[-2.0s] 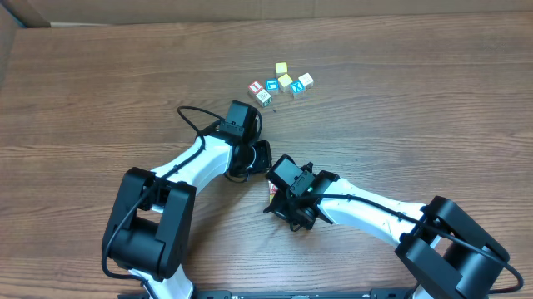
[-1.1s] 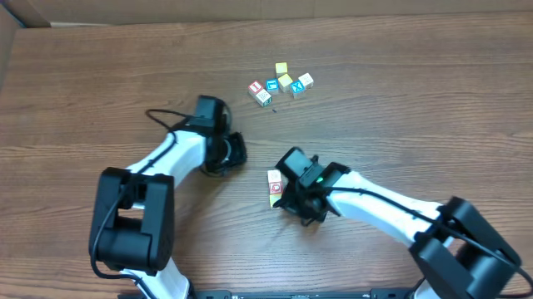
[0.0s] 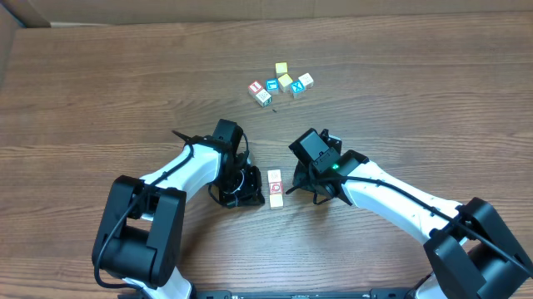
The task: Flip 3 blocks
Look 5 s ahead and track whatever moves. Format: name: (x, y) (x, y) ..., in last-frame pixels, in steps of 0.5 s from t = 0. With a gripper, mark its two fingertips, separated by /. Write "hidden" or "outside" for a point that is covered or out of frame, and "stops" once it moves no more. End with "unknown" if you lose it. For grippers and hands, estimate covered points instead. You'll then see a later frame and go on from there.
robot's left gripper: (261, 203)/(261, 203) (266, 202)/(266, 202) (267, 201)/(267, 201) (245, 192)/(245, 191) (192, 179)/(223, 160) stops
robot's right gripper: (308, 178)/(308, 178) (308, 178)/(308, 178) (308, 178)/(309, 179) (300, 172)/(315, 172) (296, 151)/(335, 151) (296, 151)/(336, 151) (308, 141)/(351, 140) (433, 126)/(491, 131) (481, 167)/outside (457, 163)/(506, 162) (431, 156)/(473, 161)

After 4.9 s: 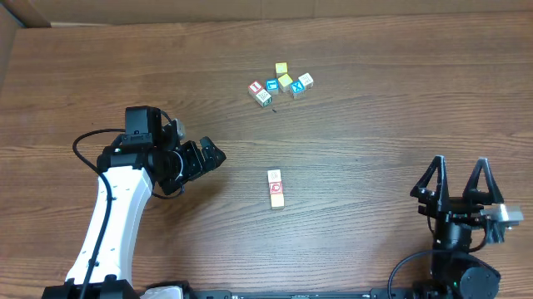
robot's left gripper: (190, 177)/(222, 158) (190, 177)/(222, 158) (190, 177)/(222, 158) (190, 177)/(222, 158) (190, 177)/(222, 158) (188, 177)/(220, 158) (153, 167)/(193, 150) (150, 187)/(190, 172) (123, 158)/(173, 162) (137, 162)/(183, 164) (153, 178)/(192, 171)
robot's right gripper: (439, 157)/(480, 161) (401, 167)/(445, 168) (397, 168)/(441, 167) stops

